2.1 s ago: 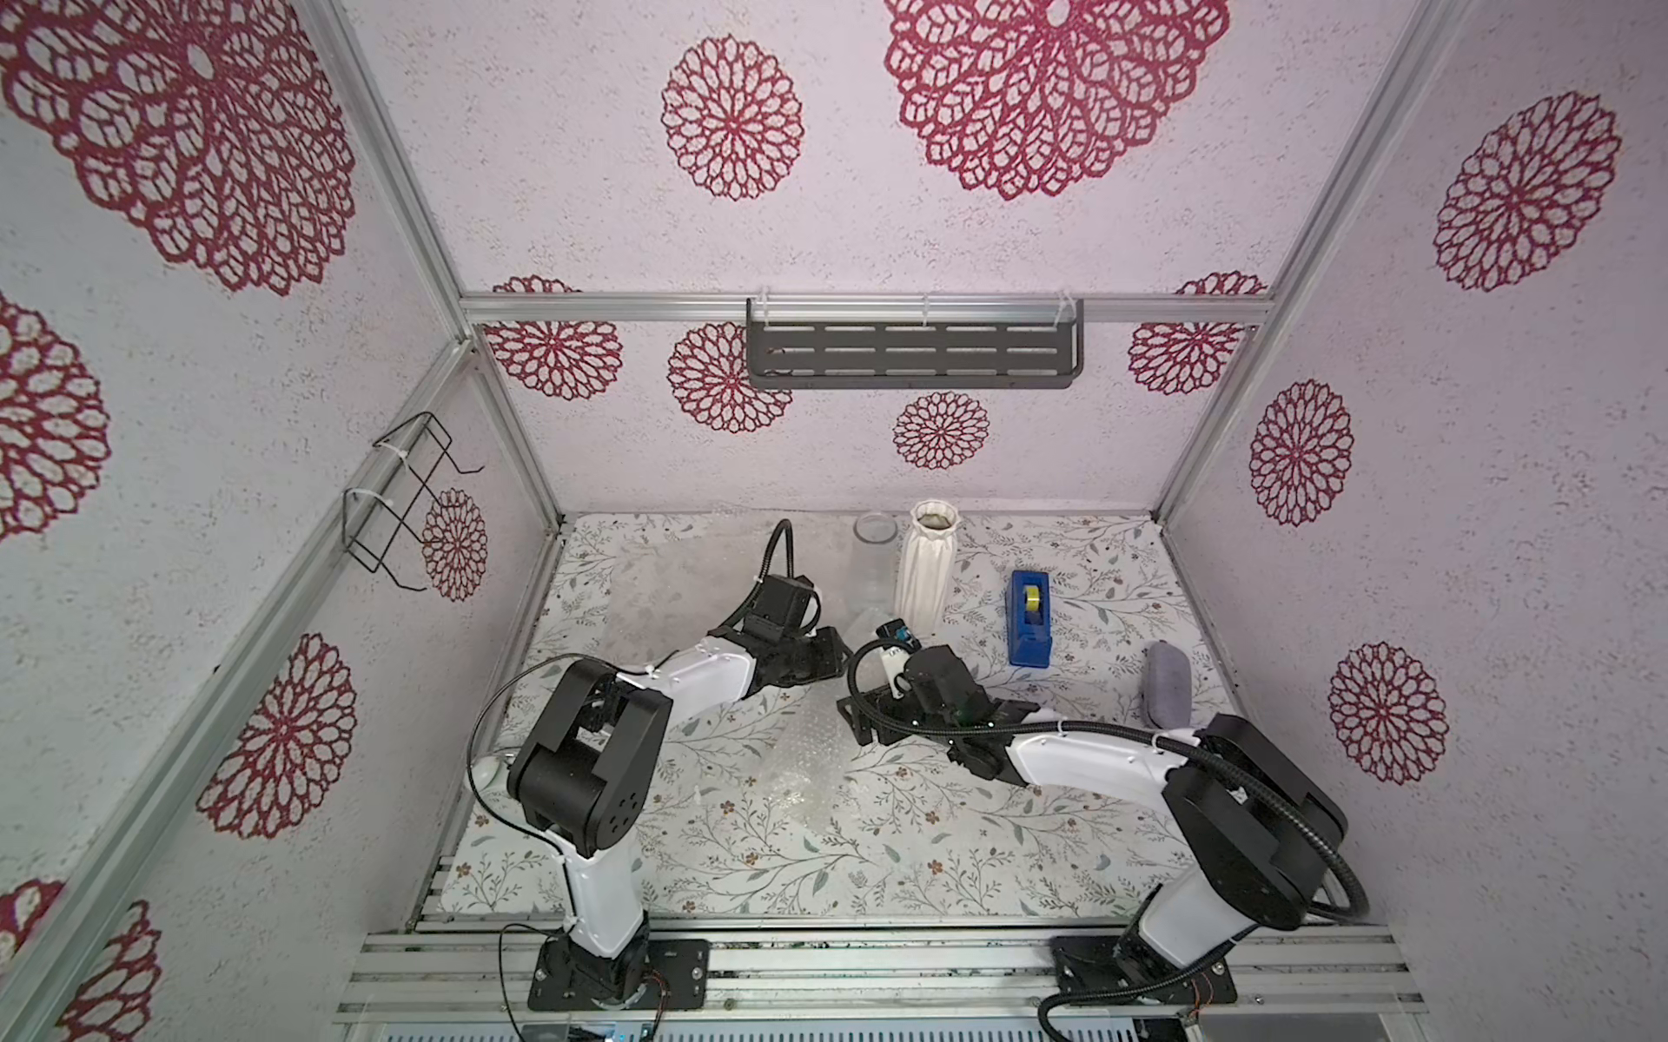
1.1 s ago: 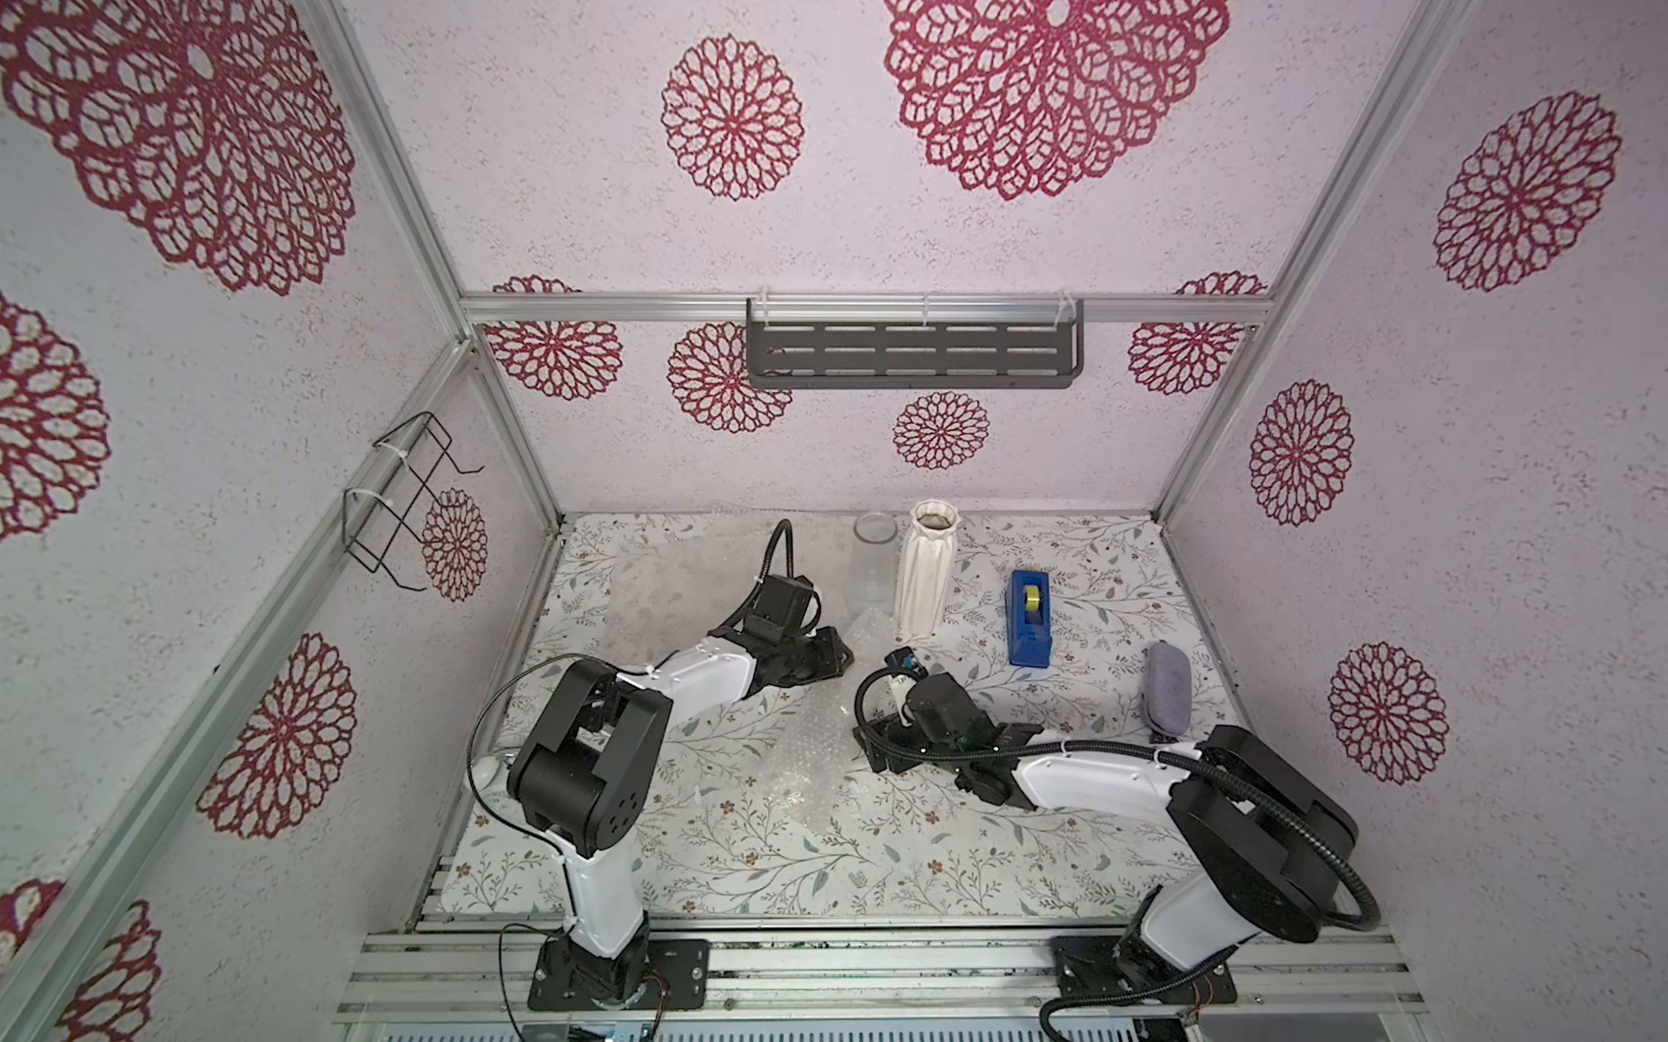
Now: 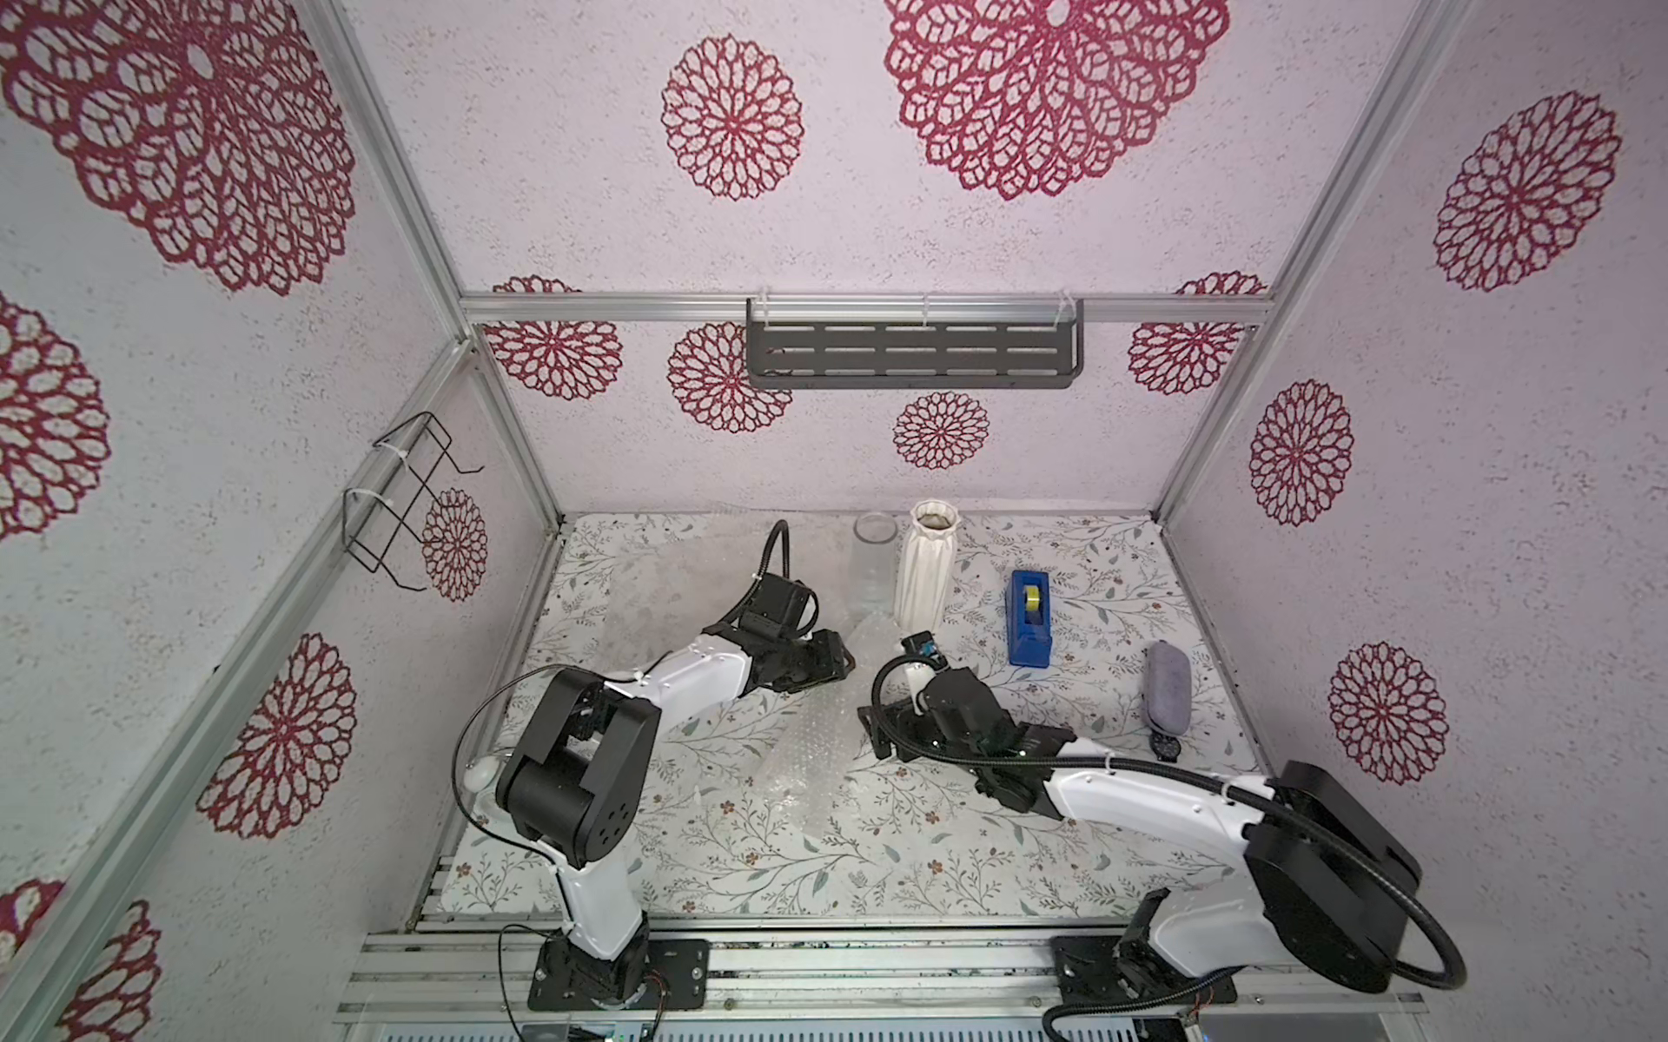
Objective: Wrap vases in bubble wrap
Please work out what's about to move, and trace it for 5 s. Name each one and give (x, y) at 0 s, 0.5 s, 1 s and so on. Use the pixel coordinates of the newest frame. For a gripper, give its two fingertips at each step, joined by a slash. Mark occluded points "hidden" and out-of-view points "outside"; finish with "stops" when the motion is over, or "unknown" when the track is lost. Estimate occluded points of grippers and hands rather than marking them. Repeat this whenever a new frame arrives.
bubble-wrapped clear vase: (824, 732) (842, 722) (842, 722) (842, 726) (842, 736) (840, 742) (830, 756) (811, 759) (745, 711) (674, 679) (632, 705)
robot's left gripper: (827, 673)/(855, 664) (785, 680)/(848, 680) (795, 725)/(857, 735) (806, 726)/(859, 733) (808, 693)/(849, 697) (799, 707)/(863, 714) (806, 734)/(870, 747) (817, 745)/(868, 753) (793, 699)/(849, 708) (627, 656)/(684, 645) (579, 700)/(631, 678)
robot's right gripper: (863, 711)/(918, 691) (947, 700)/(1007, 692) (954, 695)/(1014, 687) (956, 692)/(1017, 685) (981, 688)/(1045, 684) (984, 701)/(1047, 697) (981, 701)/(1044, 698) (982, 700)/(1045, 697) stops

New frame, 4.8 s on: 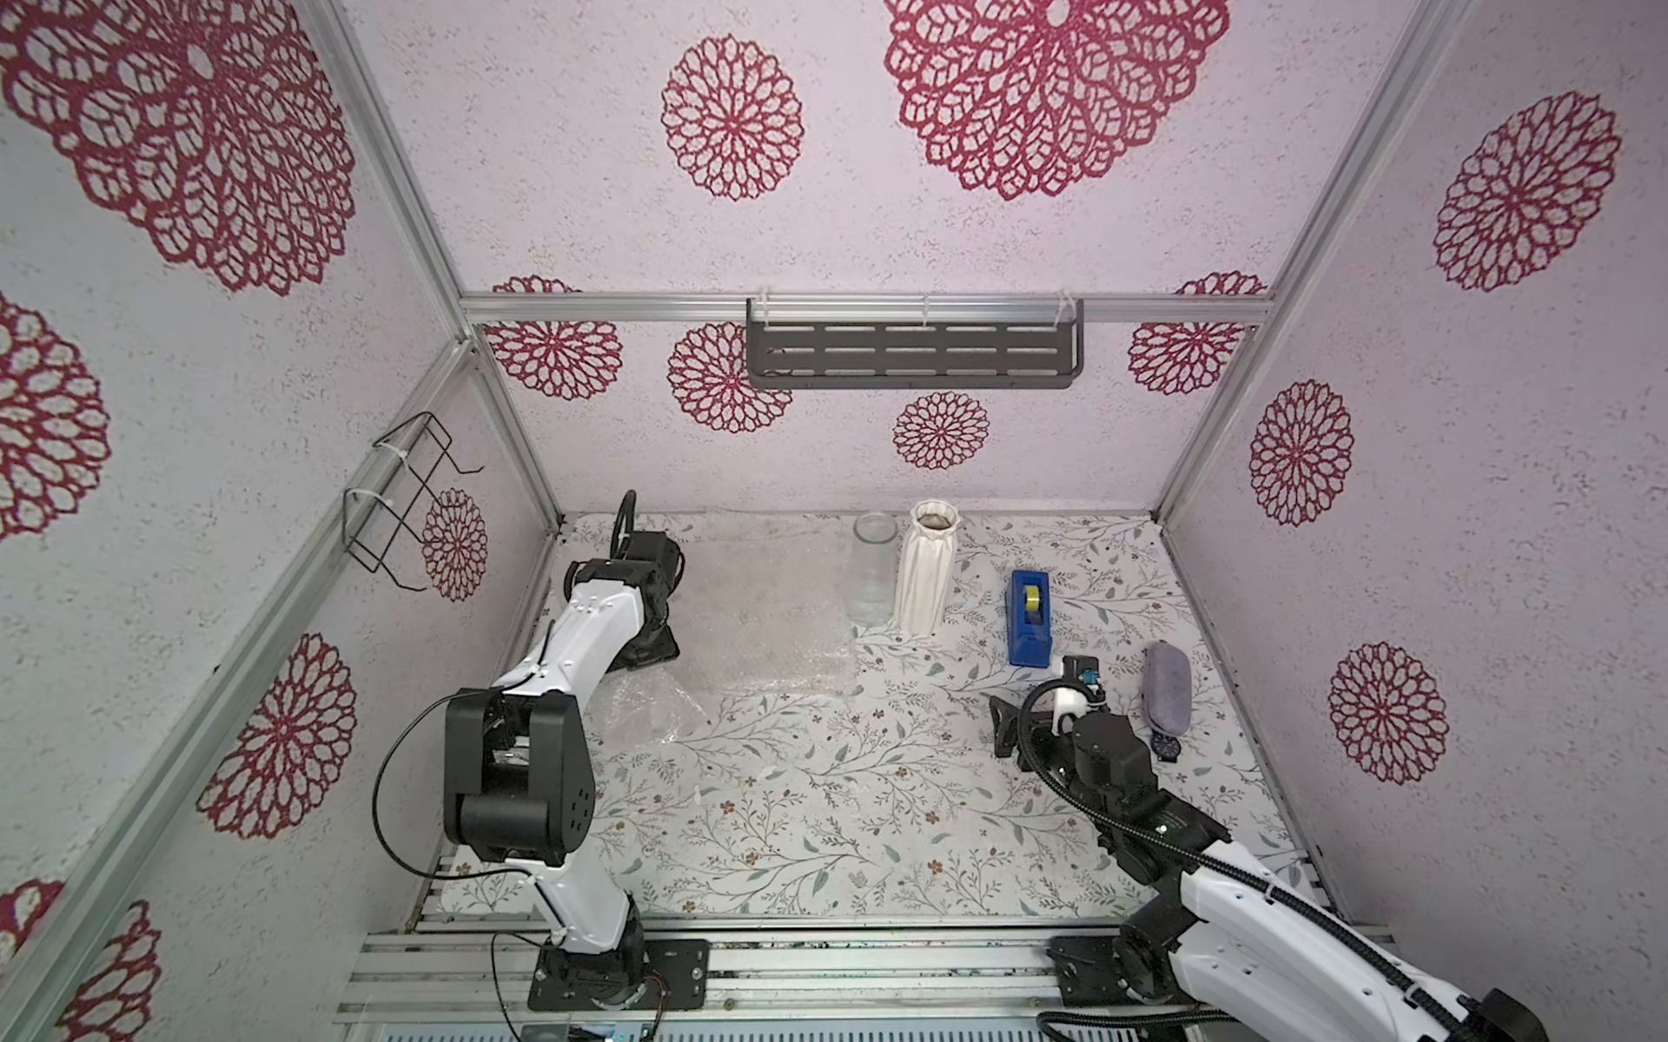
bubble-wrapped clear vase: (644, 693) (618, 719) (607, 714) (589, 707) (573, 701) stops
bubble wrap sheet: (740, 615) (740, 615) (740, 615) (740, 615) (740, 615) (740, 615) (740, 613) (773, 616) (812, 639) (839, 716) (839, 726)
robot's left gripper: (590, 674)/(644, 657) (576, 719)/(625, 692) (560, 695)/(619, 654) (642, 678)/(705, 646) (678, 691)/(738, 667) (685, 691)/(744, 667) (686, 696)/(744, 670) (685, 698)/(741, 669) (691, 707)/(744, 677) (712, 723)/(767, 697) (735, 746)/(792, 724)
robot's right gripper: (993, 701)/(1057, 699) (983, 707)/(1046, 704) (956, 701)/(1008, 702) (863, 657)/(898, 662) (815, 643)/(840, 648) (812, 643)/(841, 648) (808, 623)/(815, 623) (787, 569)/(789, 568) (907, 714)/(910, 714) (937, 727)/(981, 729) (918, 678)/(957, 677)

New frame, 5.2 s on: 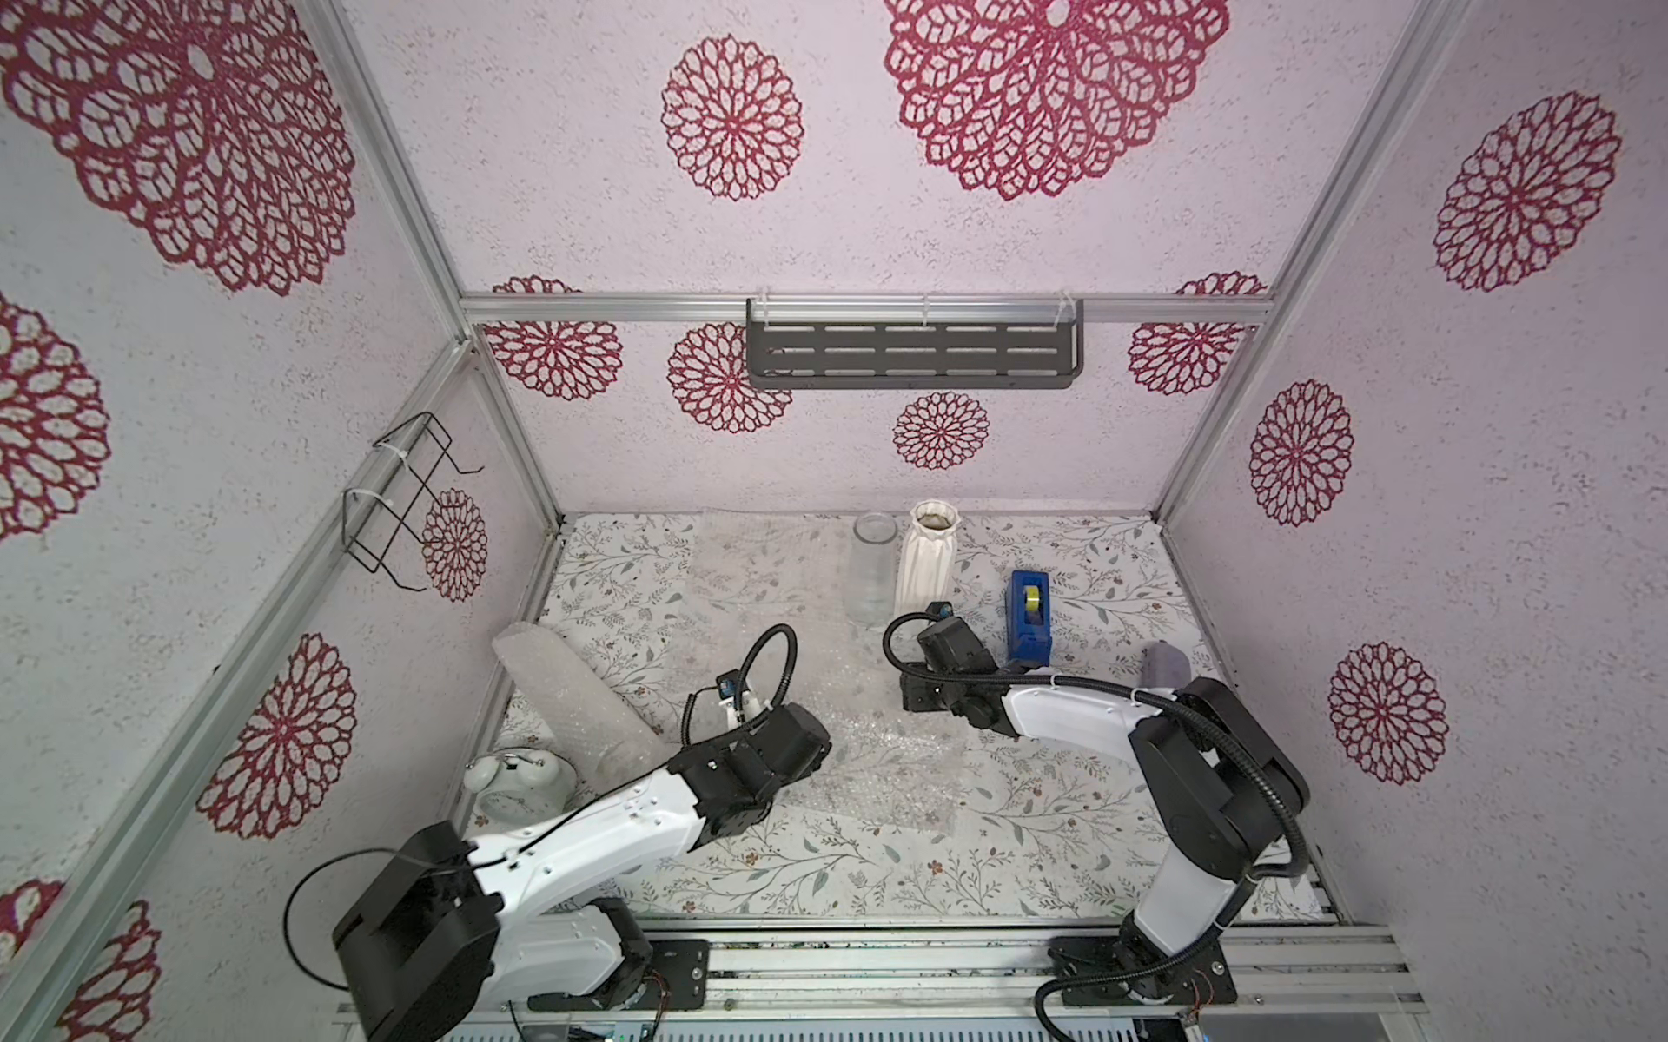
bubble wrap sheet: (839, 729) (845, 730) (848, 732) (842, 730) (829, 729) (811, 729) (796, 730) (786, 731) stops
robot's left gripper: (751, 751)/(801, 731) (758, 744)/(796, 722) (769, 705)/(808, 689) (747, 751)/(791, 731) (739, 728)/(780, 707) (732, 704)/(773, 682) (730, 712)/(772, 691) (704, 684)/(745, 661) (709, 676)/(753, 654) (687, 693)/(743, 674) (681, 688)/(741, 675)
robot's right gripper: (903, 680)/(940, 679) (927, 721)/(964, 719) (922, 780)/(960, 777) (926, 709)/(966, 708) (920, 757)/(956, 752) (891, 772)/(930, 764) (886, 759)/(922, 753) (857, 737)/(894, 731) (905, 674)/(968, 655) (938, 609)/(998, 592) (922, 593)/(974, 567)

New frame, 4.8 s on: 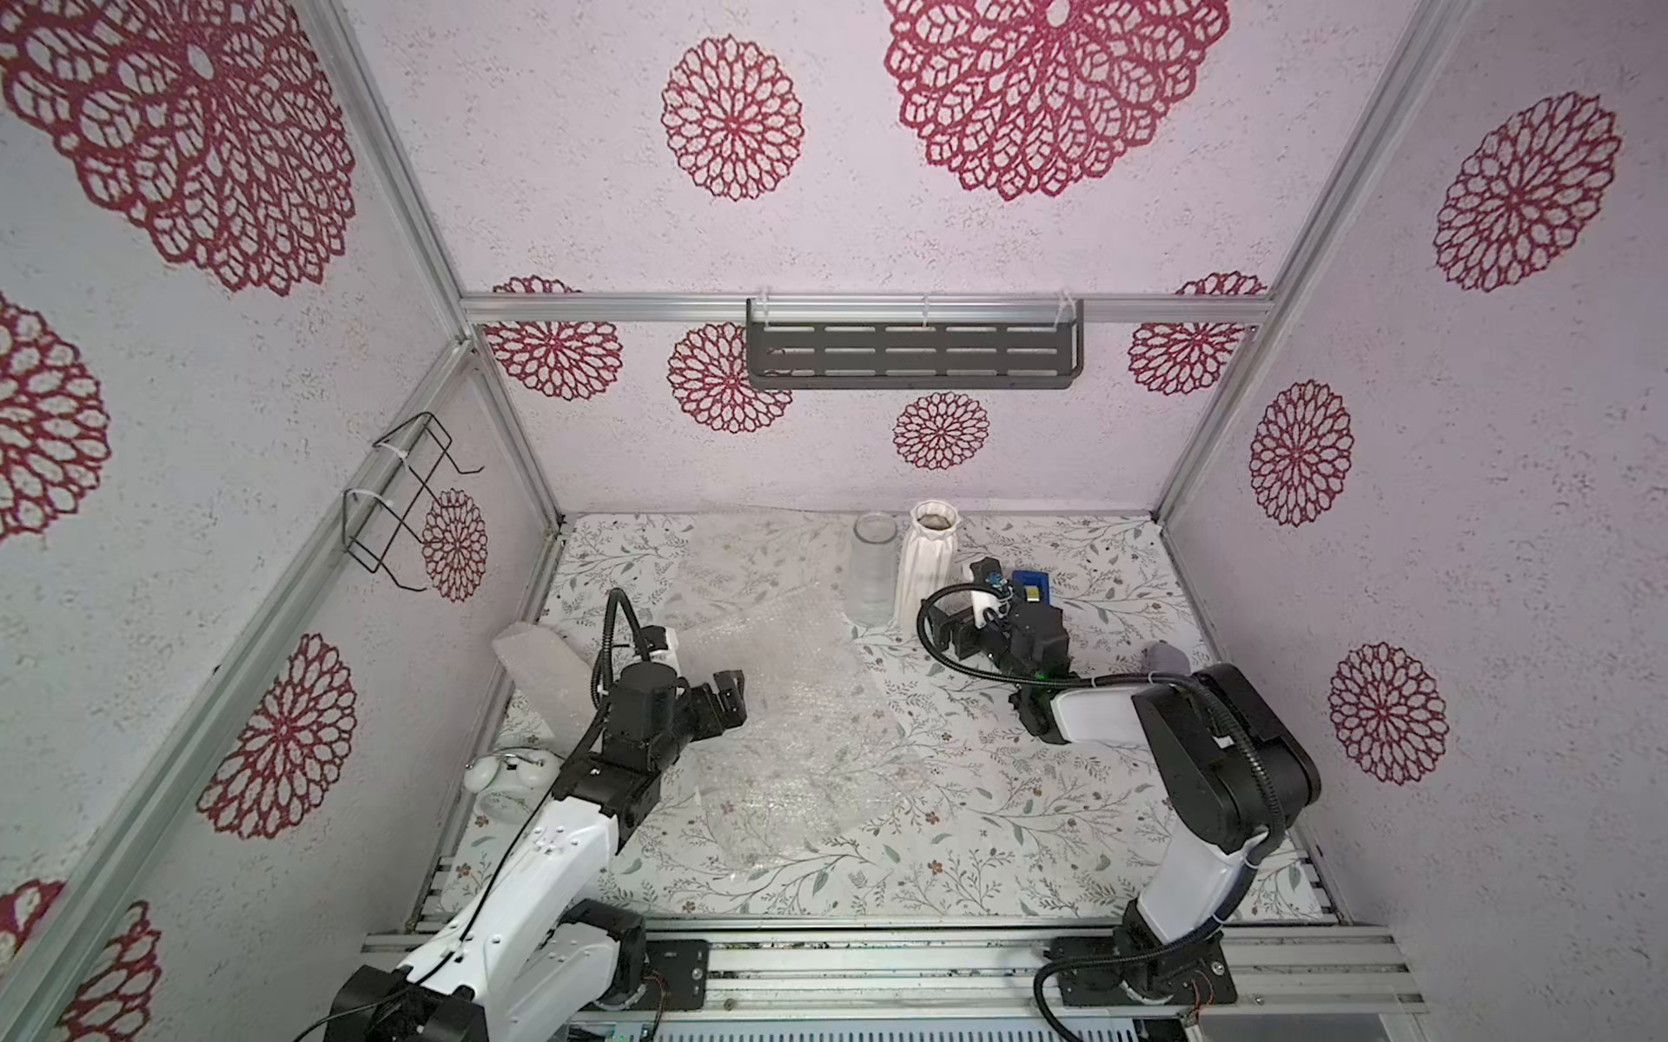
white ribbed vase: (925, 568) (925, 568) (930, 572) (939, 578) (947, 585) (926, 607) (886, 664) (838, 703) (805, 732) (799, 749) (798, 751)
robot's left gripper: (682, 691)/(742, 676) (682, 687)/(743, 674) (681, 690)/(742, 678) (686, 699)/(744, 680) (699, 673)/(755, 651) (712, 659)/(765, 637) (727, 638)/(776, 617) (695, 654)/(749, 627) (637, 694)/(695, 659) (610, 717)/(671, 679) (623, 730)/(682, 692)
robot's right gripper: (926, 601)/(979, 578) (917, 587)/(966, 559) (907, 574)/(951, 545) (907, 568)/(942, 544) (922, 581)/(961, 560) (907, 618)/(948, 589) (870, 689)/(905, 645) (839, 725)/(865, 670) (800, 766)/(801, 708) (788, 782)/(779, 728) (782, 797)/(772, 734)

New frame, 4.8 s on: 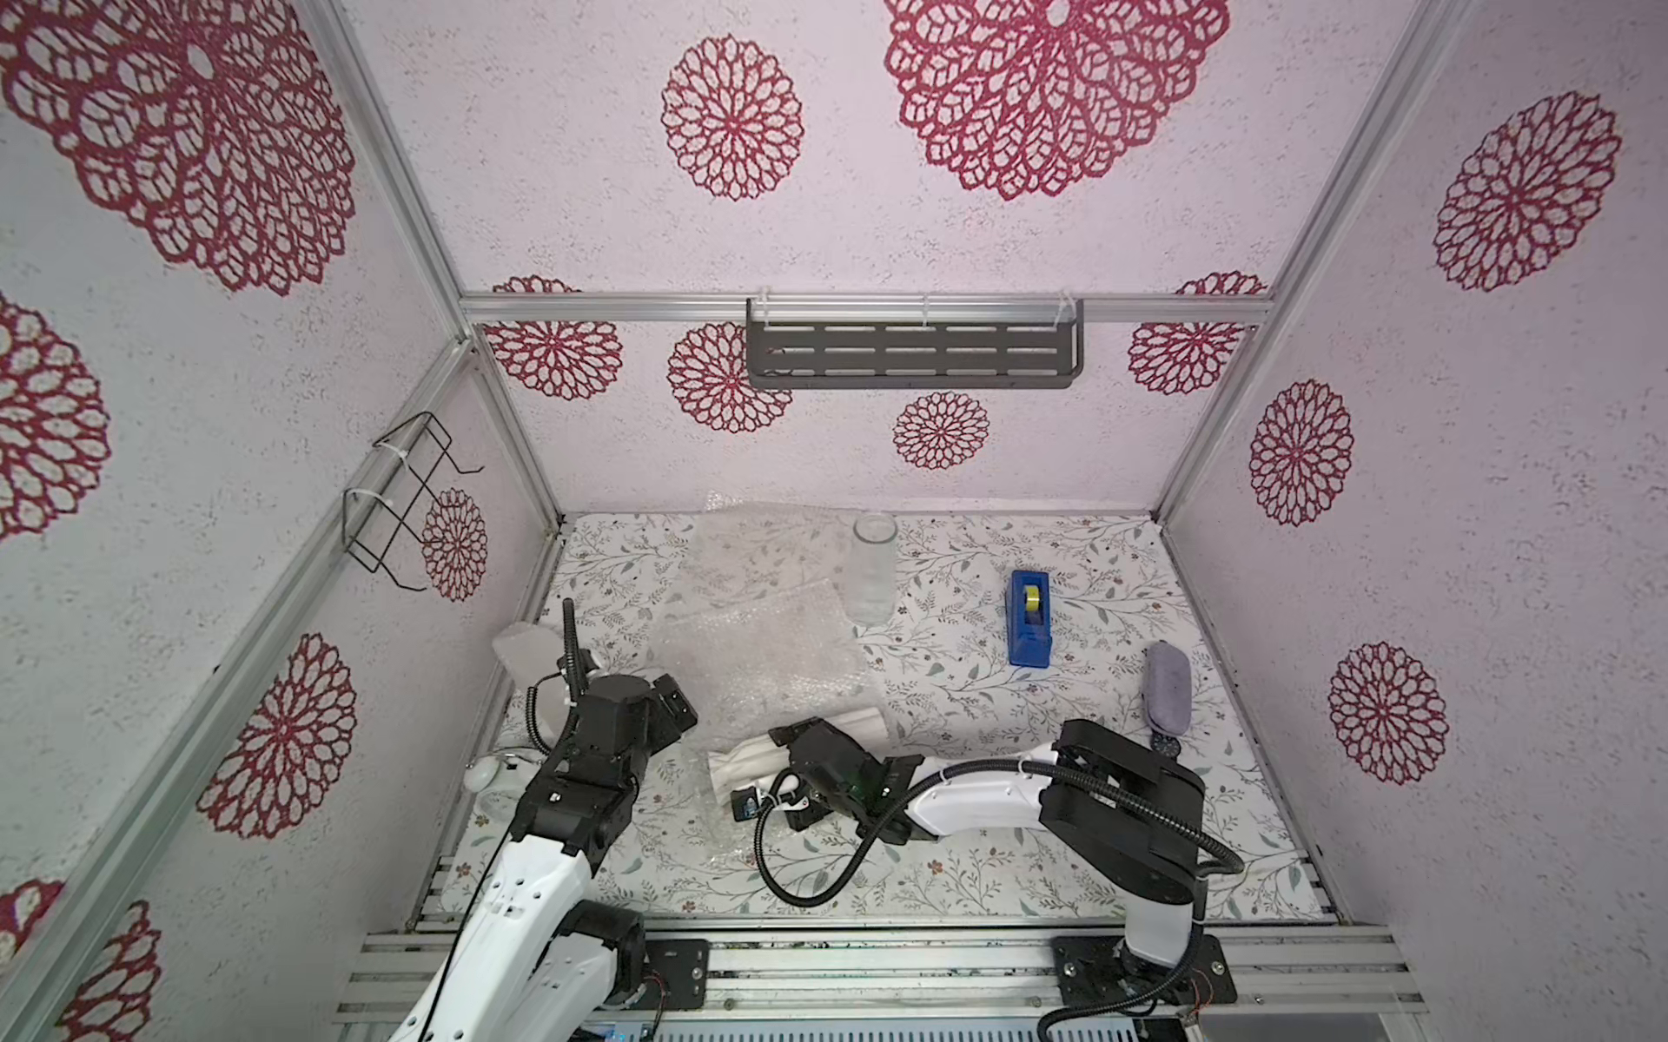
robot's left gripper: (613, 722)/(673, 684) (644, 736)/(700, 703) (702, 705)/(756, 685) (726, 701)/(779, 686) (735, 711)/(787, 697) (736, 714)/(788, 701) (733, 713)/(786, 701) (733, 713)/(786, 701) (734, 713)/(787, 701) (742, 727)/(796, 715) (742, 739)/(795, 725)
robot's right gripper: (783, 792)/(773, 733) (787, 800)/(779, 734) (828, 831)/(829, 773) (838, 856)/(838, 813) (832, 820)/(832, 817) (822, 794)/(822, 791) (823, 778)/(824, 775) (829, 801)/(832, 782) (832, 815)/(833, 804) (827, 793)/(828, 790) (824, 779)/(825, 776)

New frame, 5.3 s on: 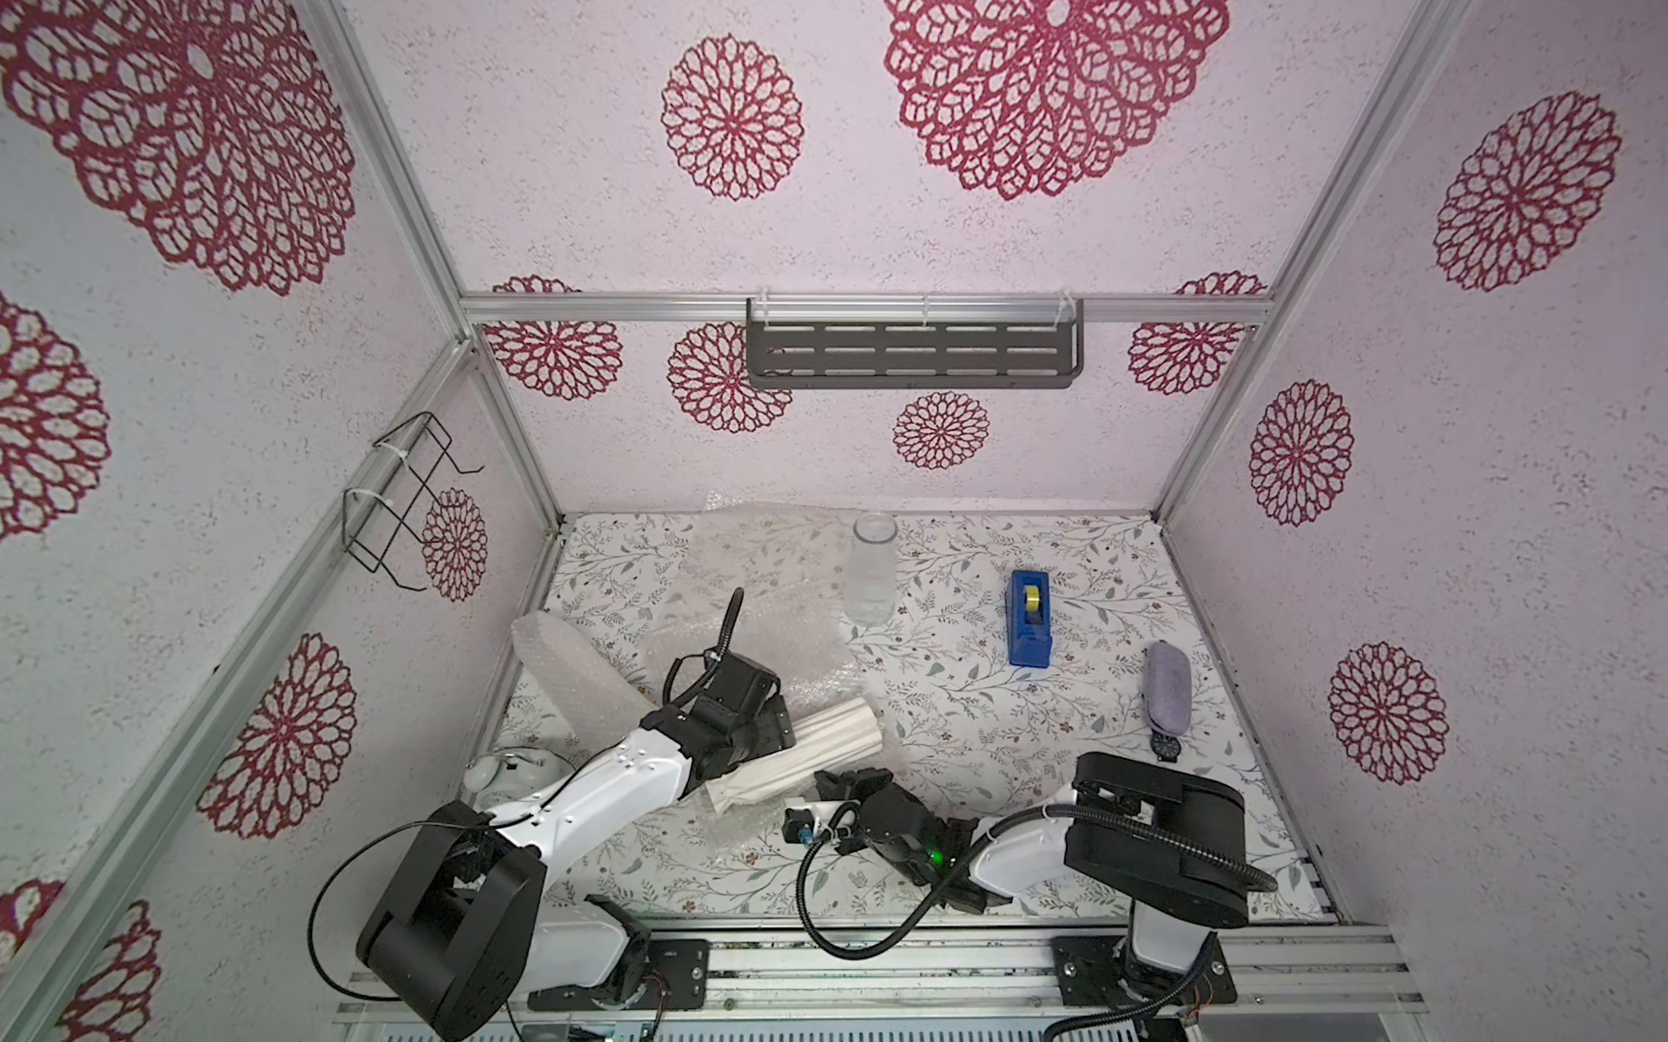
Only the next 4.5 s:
bubble wrap sheet: (769, 714) (766, 706) (762, 697) (757, 689) stops
white ribbed vase: (792, 753) (784, 743) (778, 734) (775, 726) (770, 720) (767, 716) (766, 709) (766, 706) (768, 706) (779, 712)
robot's left gripper: (733, 741)/(787, 725) (723, 735)/(777, 716) (723, 723)/(777, 704) (689, 741)/(742, 718) (715, 747)/(747, 735) (718, 741)/(754, 726) (705, 741)/(742, 723) (700, 732)/(737, 714) (700, 726)/(736, 708) (716, 711)/(750, 697)
robot's right gripper: (819, 774)/(820, 772) (810, 753)/(811, 750) (798, 727)/(799, 725) (791, 716)/(793, 713) (781, 702)/(782, 699) (778, 706)/(789, 684) (785, 700)/(805, 665) (796, 680)/(825, 648) (802, 680)/(834, 659) (824, 694)/(847, 680)

